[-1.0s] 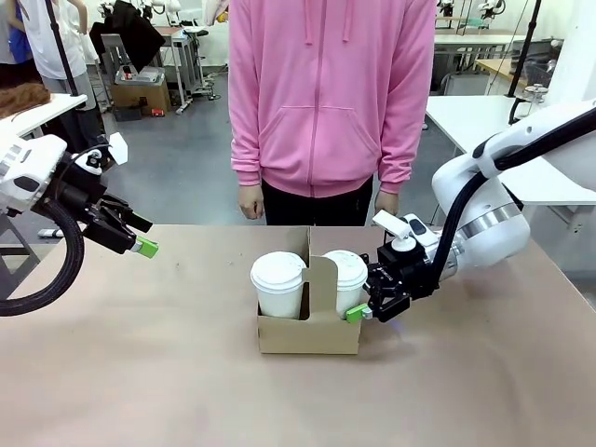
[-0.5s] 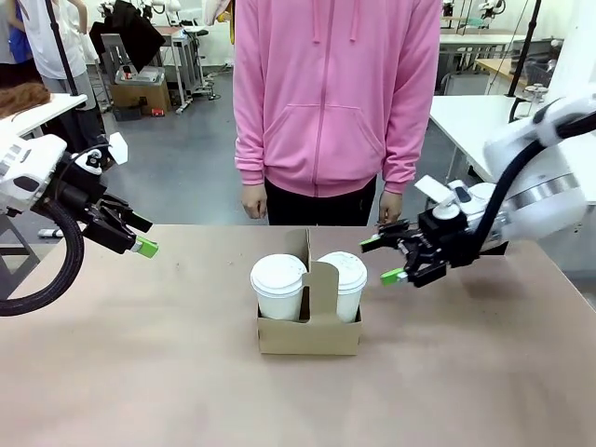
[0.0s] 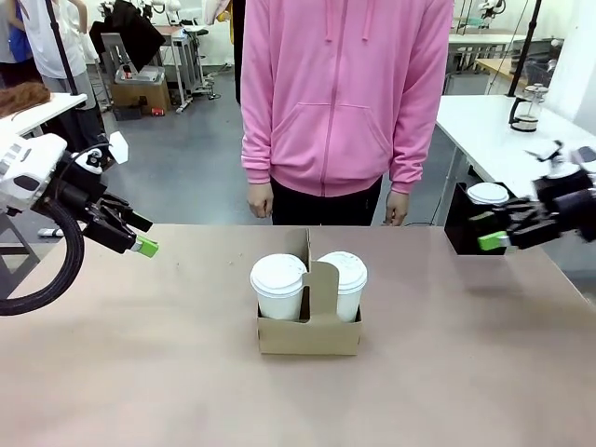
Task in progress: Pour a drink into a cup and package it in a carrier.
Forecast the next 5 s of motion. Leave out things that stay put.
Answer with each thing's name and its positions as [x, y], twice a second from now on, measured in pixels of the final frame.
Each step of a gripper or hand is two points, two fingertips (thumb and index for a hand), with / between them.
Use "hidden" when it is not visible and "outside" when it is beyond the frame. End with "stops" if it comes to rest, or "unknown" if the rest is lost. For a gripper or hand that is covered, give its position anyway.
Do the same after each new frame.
brown cardboard cup carrier: [308, 304] [308, 304] [308, 304] [316, 283] [334, 232] [352, 181] [463, 115] [526, 116] [538, 118] stops
white lidded paper cup: [279, 293] [279, 293] [279, 293] [290, 272] [317, 220] [344, 168] [477, 108] hidden hidden hidden hidden
white lidded paper cup: [340, 291] [340, 291] [340, 291] [345, 270] [357, 217] [370, 164] [470, 100] [515, 112] [528, 114] stops
hand on the left: [268, 213]/[262, 217] [277, 218]/[270, 221] [288, 216]/[280, 220] [309, 197]/[301, 203] [346, 157]/[337, 165] [383, 116]/[372, 127] [488, 68]/[482, 75] [549, 81]/[552, 84] [512, 115]/[514, 118] [453, 152]/[450, 157] [405, 183]/[399, 188]
robot's right gripper: [466, 228]/[474, 245] [533, 250]/[531, 260] [530, 255]/[527, 265] stops

